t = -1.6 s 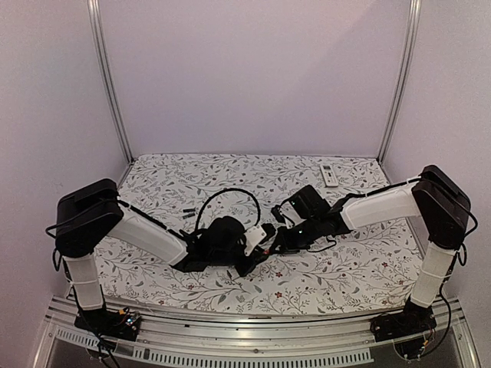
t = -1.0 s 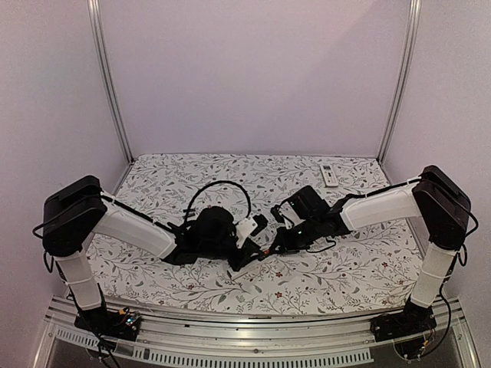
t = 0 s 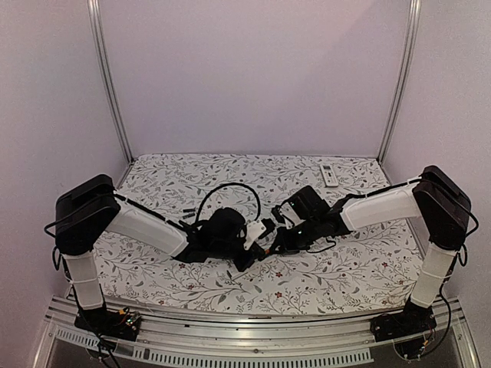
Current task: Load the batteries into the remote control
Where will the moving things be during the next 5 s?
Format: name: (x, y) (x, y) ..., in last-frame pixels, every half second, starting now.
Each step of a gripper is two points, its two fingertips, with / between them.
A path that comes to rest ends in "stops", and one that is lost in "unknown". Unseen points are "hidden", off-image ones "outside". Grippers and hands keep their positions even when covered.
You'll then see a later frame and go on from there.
robot's left gripper: (263, 253)/(264, 255) (263, 253)/(264, 255) (259, 246)/(260, 249) (248, 252)/(251, 257) (250, 252)/(255, 262) (255, 255)/(261, 265) (258, 259)/(263, 268) (255, 258)/(259, 267) (253, 259)/(256, 267) (253, 260)/(257, 274) (251, 264)/(254, 275)
robot's right gripper: (271, 253)/(271, 253) (277, 266)/(277, 266) (275, 249)/(277, 249) (271, 249)/(274, 248) (269, 250)/(270, 250) (268, 253)/(269, 252) (270, 257)/(271, 257) (273, 259)/(276, 258) (277, 255)/(281, 254) (273, 259)/(277, 259) (274, 261)/(276, 261)

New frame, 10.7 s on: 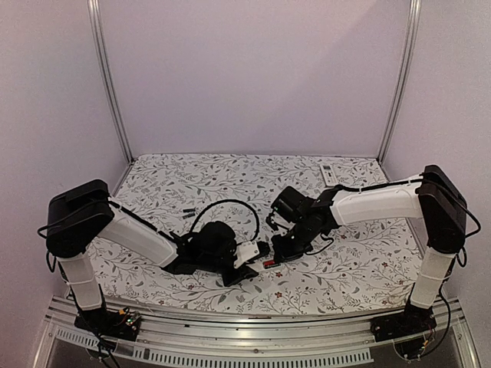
red battery: (269, 263) (269, 263) (269, 263) (269, 263) (269, 263) (269, 263) (268, 261) (266, 259) (265, 258) stops
robot's left gripper: (254, 266)/(256, 275) (254, 266)/(256, 275) (254, 266)/(256, 275) (254, 266)/(256, 275) (254, 266)/(256, 275) (254, 266)/(256, 275) (253, 265)/(256, 273) (252, 264)/(255, 274) (255, 255)/(260, 268) (259, 250)/(263, 257) (256, 249)/(262, 258)

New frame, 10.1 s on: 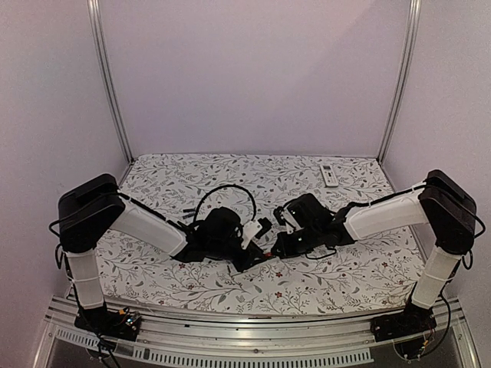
robot's left gripper: (262, 253)/(266, 259) (262, 253)/(266, 259) (261, 253)/(265, 258) (261, 253)/(265, 258) (258, 249)/(266, 261) (252, 250)/(264, 276) (254, 257)/(261, 271) (258, 262)/(262, 269) stops

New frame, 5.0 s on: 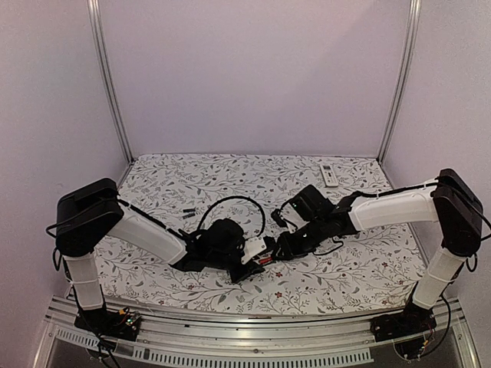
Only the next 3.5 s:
robot's left gripper: (259, 263)/(262, 270) (259, 262)/(262, 270) (259, 262)/(262, 270) (259, 262)/(262, 270) (258, 261)/(262, 271) (253, 257)/(258, 270) (258, 258)/(258, 258) (260, 260)/(260, 260)

